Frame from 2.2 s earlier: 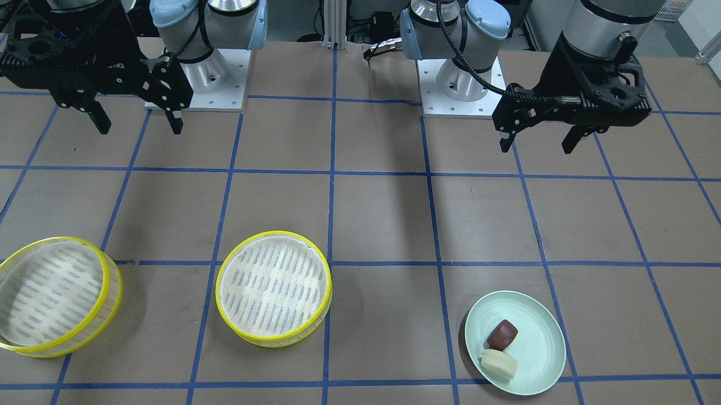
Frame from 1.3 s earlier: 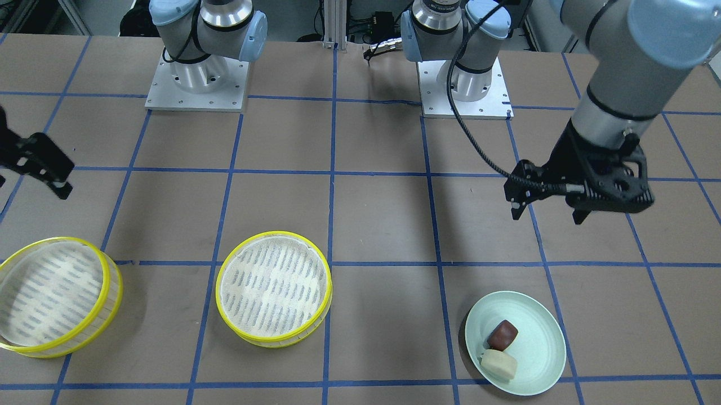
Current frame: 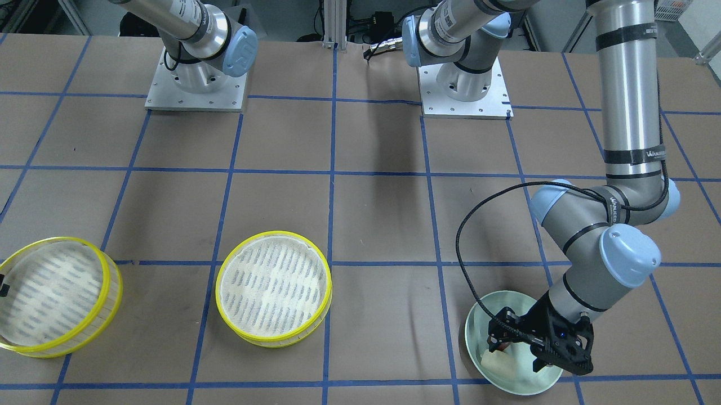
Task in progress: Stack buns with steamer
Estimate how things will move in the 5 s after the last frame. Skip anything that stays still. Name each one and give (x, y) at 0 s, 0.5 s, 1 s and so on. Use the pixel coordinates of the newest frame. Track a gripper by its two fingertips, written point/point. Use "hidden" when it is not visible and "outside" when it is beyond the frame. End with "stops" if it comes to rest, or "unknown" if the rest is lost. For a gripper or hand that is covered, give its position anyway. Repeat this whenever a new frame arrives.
white bun: (498, 363) (498, 363) (480, 358) (424, 340) (368, 323) (342, 304) (323, 286) (310, 272) (310, 272) hidden hidden
yellow-rimmed steamer tray: (56, 296) (56, 296) (56, 296) (56, 296) (56, 296) (57, 295) (58, 293) (60, 292) (67, 290) (113, 290) (186, 291)
robot's left gripper: (534, 368)/(492, 349) (523, 373)/(486, 359) (511, 374)/(498, 369) (508, 371)/(503, 370) (394, 335)/(390, 336) (306, 286)/(302, 286) (313, 271)/(296, 275) (323, 265)/(284, 274) (356, 277)/(312, 283) (481, 288)/(435, 292) (529, 294)/(483, 288)
robot's right gripper: (8, 292)/outside (21, 287)/outside (15, 291)/outside (7, 297)/outside (8, 296)/outside (6, 295)/outside (5, 294)/(1, 294) outside outside (31, 291)/(26, 291) (101, 292)/(96, 291)

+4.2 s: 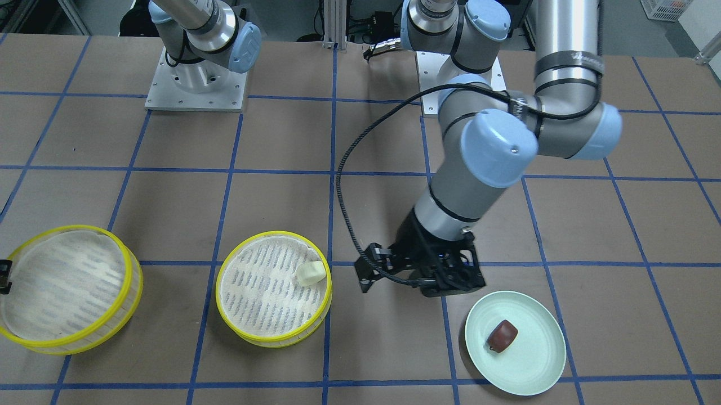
brown bun: (502, 334) (502, 334) (502, 334) (502, 335) (502, 338) (503, 341) (510, 347) (507, 347) (494, 346) (452, 334) (376, 306)
yellow-rimmed steamer tray: (70, 289) (142, 290) (215, 291) (256, 289) (264, 283) (270, 279) (269, 278) (265, 276) stops
robot's left gripper: (402, 284)/(357, 289) (516, 291)/(469, 293) (538, 303)/(492, 292) (539, 339)/(499, 319) (519, 345)/(489, 327) (505, 340)/(499, 337) (514, 344)/(509, 342) (510, 344)/(505, 343) (502, 342)/(497, 341) (452, 333)/(447, 333) (357, 303)/(353, 304)
robot's right gripper: (7, 289)/(2, 289) (55, 293)/(50, 293) (139, 286)/(134, 285) (212, 267)/(207, 266) (220, 262)/(215, 261) (219, 263)/(215, 262) (218, 261)/(214, 260) (212, 259)/(207, 259) (217, 261)/(200, 258) (219, 255)/(182, 248) (206, 203)/(164, 198)

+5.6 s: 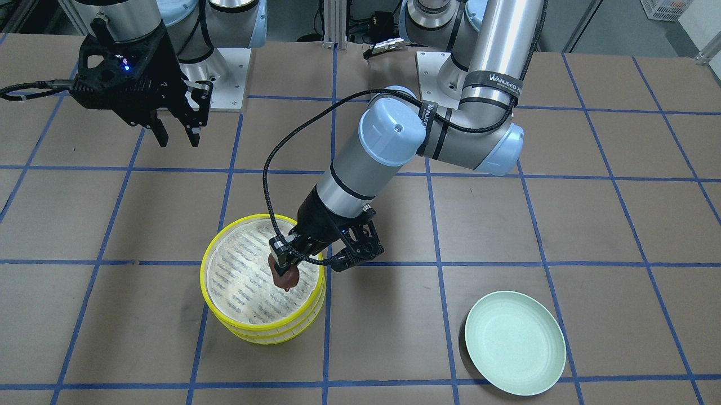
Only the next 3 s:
robot's left gripper: (285, 270)/(280, 272) (296, 255)/(260, 267) (310, 249)/(268, 260) (384, 249)/(336, 249) (497, 223)/(444, 223) (544, 187)/(487, 188) (542, 178)/(489, 179)
robot's right gripper: (194, 146)/(172, 145) (211, 137)/(152, 140) (210, 139)/(151, 141) (208, 140)/(149, 142) (205, 143)/(144, 146) (202, 146)/(140, 149) (203, 150)/(142, 154)

